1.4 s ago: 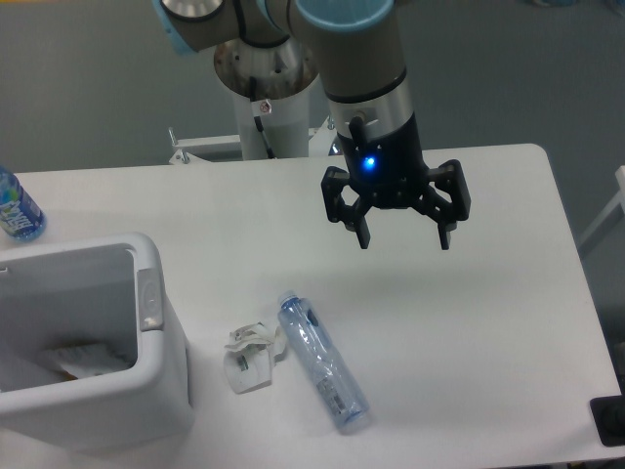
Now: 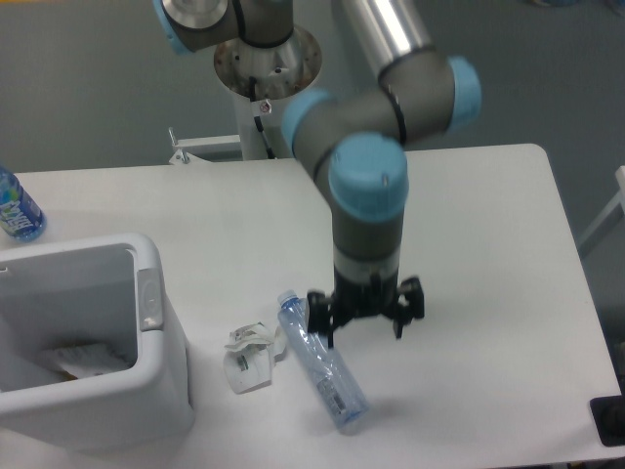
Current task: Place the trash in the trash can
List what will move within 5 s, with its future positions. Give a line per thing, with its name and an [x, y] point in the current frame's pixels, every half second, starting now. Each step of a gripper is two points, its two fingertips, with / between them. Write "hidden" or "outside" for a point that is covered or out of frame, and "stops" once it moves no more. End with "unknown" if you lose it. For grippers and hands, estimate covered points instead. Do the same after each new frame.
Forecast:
clear plastic bottle: [323, 362] [323, 362] [323, 362] [323, 362] [328, 357] [341, 352] [330, 352] [252, 337] [117, 332] [73, 333] [107, 330]
gripper: [390, 332]/[328, 341] [378, 382]/[322, 394] [374, 395]/[321, 406] [380, 401]/[328, 415] [366, 404]/[337, 411] [374, 407]/[344, 414] [415, 415]/[374, 420] [343, 393]/[285, 392] [110, 376]/[47, 363] [26, 370]/outside [121, 380]/[21, 358]

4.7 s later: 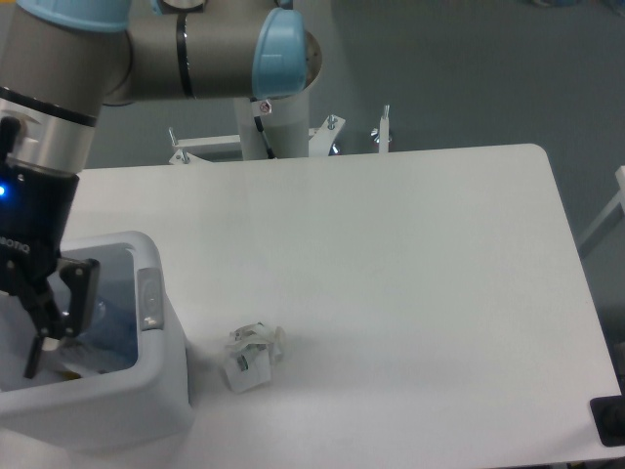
clear plastic bottle: [102, 332] [111, 328] [119, 324] stops
crumpled white wrapper: [253, 357] [253, 357] [253, 357] [253, 357] [254, 357] [270, 365] [337, 403] [285, 397] [169, 362] [79, 347] [80, 364]
gripper: [29, 366]/outside [275, 379]/[189, 371] [340, 346]/[281, 324] [278, 346]/[231, 320] [264, 354]/[223, 329] [243, 345]/[243, 345] [325, 404]/[325, 404] [308, 407]/[308, 407] [83, 336]/[83, 336] [88, 323]/[7, 295] [204, 331]/[116, 318]

